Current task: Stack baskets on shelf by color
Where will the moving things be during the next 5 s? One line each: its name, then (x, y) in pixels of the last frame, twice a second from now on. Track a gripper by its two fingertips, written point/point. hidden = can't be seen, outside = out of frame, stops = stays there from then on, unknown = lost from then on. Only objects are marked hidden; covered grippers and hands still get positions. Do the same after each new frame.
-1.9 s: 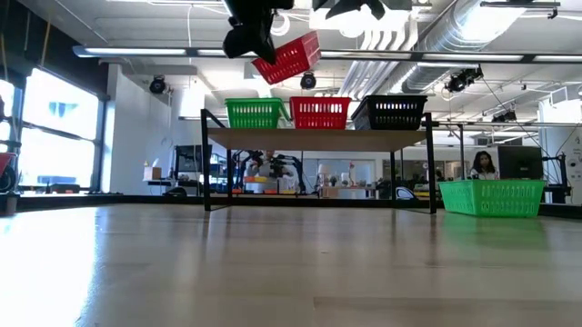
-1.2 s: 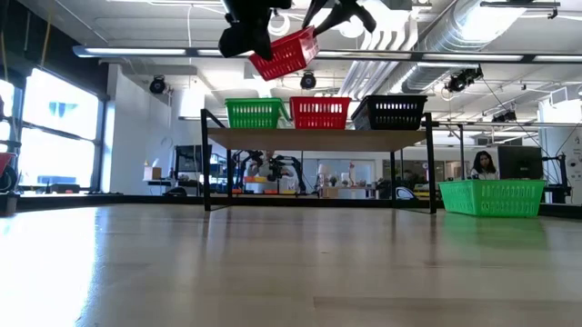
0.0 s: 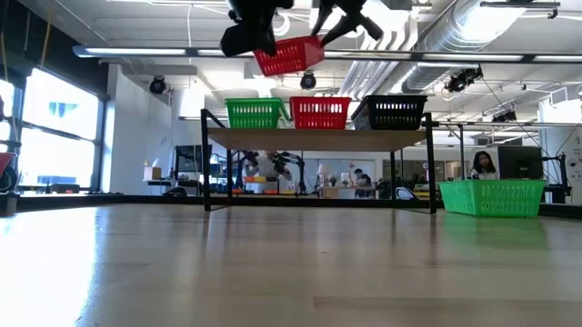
red plastic basket: (289, 56) (297, 56) (308, 59) (316, 66) (321, 65) (319, 84) (319, 103) (321, 108) stops
left gripper: (275, 57)/(271, 55) (283, 54)/(279, 52) (288, 54)/(284, 52) (278, 49)/(274, 49) (259, 39)/(256, 39) (247, 49)/(244, 48) (246, 55)/(243, 54) stops
right gripper: (312, 38)/(319, 48) (322, 45)/(326, 52) (327, 54)/(330, 56) (336, 59)/(339, 60) (343, 57)/(349, 58) (340, 74)/(346, 75) (337, 90)/(342, 93) (340, 94)/(345, 96) (334, 96)/(345, 96) (335, 96)/(346, 96) (330, 84)/(338, 88)

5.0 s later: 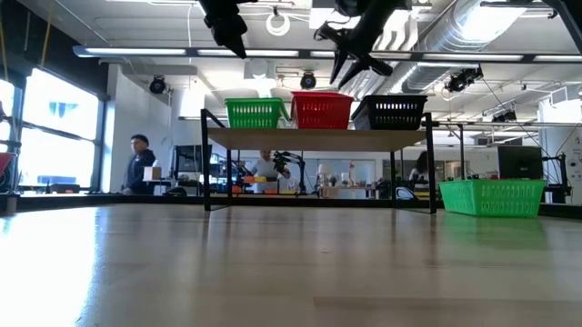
red plastic basket: (322, 109) (322, 109) (322, 109) (322, 109) (322, 109) (320, 108) (318, 107) (316, 102) (316, 100) (314, 95) (307, 86)
left gripper: (246, 59)/(242, 57) (246, 59)/(243, 57) (242, 61)/(236, 60) (236, 66)/(224, 64) (236, 66)/(223, 64) (236, 66)/(223, 64) (236, 66)/(223, 64) (236, 66)/(223, 64) (237, 66)/(224, 64) (242, 64)/(229, 64) (263, 48)/(256, 50)
right gripper: (330, 84)/(338, 88) (326, 55)/(333, 57) (324, 58)/(329, 61) (320, 75)/(323, 78) (322, 90)/(325, 91) (324, 92)/(328, 94) (326, 95)/(330, 96) (330, 92)/(333, 93) (333, 91)/(337, 92) (334, 86)/(338, 87) (330, 75)/(334, 76)

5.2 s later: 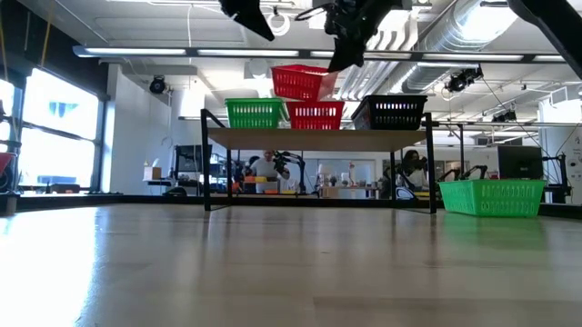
red plastic basket: (304, 83) (302, 71) (299, 68) (295, 64) (294, 62) (297, 59) (310, 62) (314, 79) (315, 88) stops
left gripper: (274, 38)/(270, 41) (281, 53)/(277, 56) (279, 56)/(275, 58) (276, 59)/(272, 59) (279, 59)/(276, 59) (286, 56)/(283, 55) (300, 59)/(296, 59) (304, 76)/(300, 76) (306, 86)/(302, 85) stops
right gripper: (327, 72)/(331, 73) (326, 60)/(329, 61) (323, 57)/(327, 58) (321, 53)/(325, 55) (324, 47)/(331, 52) (333, 34)/(342, 42) (343, 15)/(353, 24) (347, 11)/(358, 20) stops

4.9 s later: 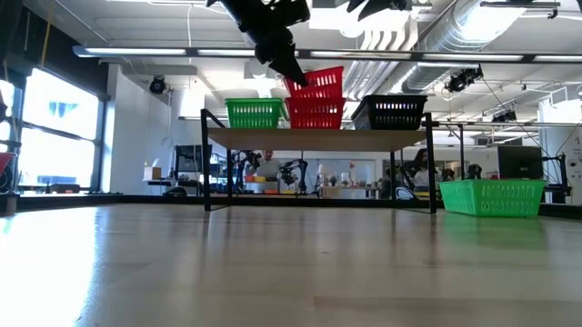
red plastic basket: (315, 88) (317, 99) (317, 108) stops
left gripper: (307, 86)/(304, 85) (314, 83)/(310, 84) (314, 65)/(310, 68) (319, 89)/(315, 90) (319, 96)/(316, 97) (318, 96)/(315, 96) (295, 49)/(291, 50) (266, 25)/(262, 28) (231, 31)/(209, 23) (196, 19)/(179, 14) (168, 5)/(162, 6)
right gripper: (347, 12)/(358, 21) (347, 12)/(358, 21) (349, 13)/(359, 23) (349, 14)/(359, 24) (353, 16)/(363, 26) (357, 18)/(367, 29) (360, 4)/(369, 16) (420, 22)/(424, 25) (532, 20)/(539, 21) outside outside

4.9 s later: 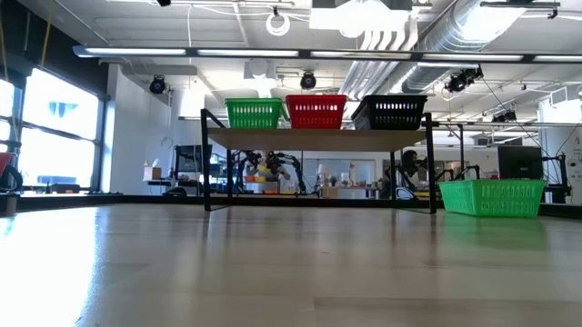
black plastic basket: hidden hidden hidden hidden hidden hidden (465, 35) (399, 35) (389, 57) (391, 79) (389, 89)
left gripper: (168, 5)/(162, 6) outside outside outside (166, 1)/(160, 1) (172, 3)/(166, 4) (189, 15)/(183, 17) (202, 31)/(197, 33) (208, 36)/(202, 38) stops
right gripper: outside outside outside outside outside outside outside outside (400, 55)/(403, 52) (403, 79)/(406, 76) (403, 88)/(406, 85)

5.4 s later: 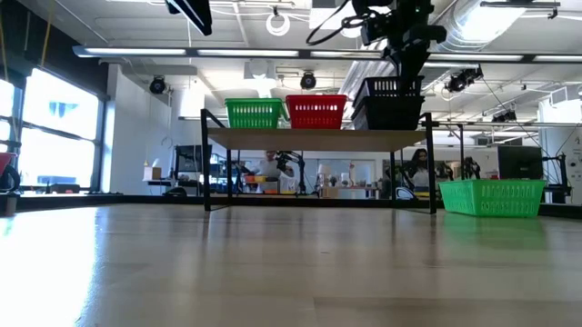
black plastic basket: (388, 97) (387, 100) (387, 101) (387, 104) (387, 108) stops
left gripper: (211, 34)/(205, 35) (210, 33)/(204, 35) (211, 33)/(204, 35) (201, 26)/(190, 25) (188, 18)/(173, 13) outside outside outside outside outside outside
right gripper: (402, 94)/(406, 93) (403, 94)/(408, 93) (407, 81)/(411, 80) (402, 72)/(406, 72) (394, 65)/(399, 66) (389, 53)/(394, 55) (393, 40)/(397, 42) stops

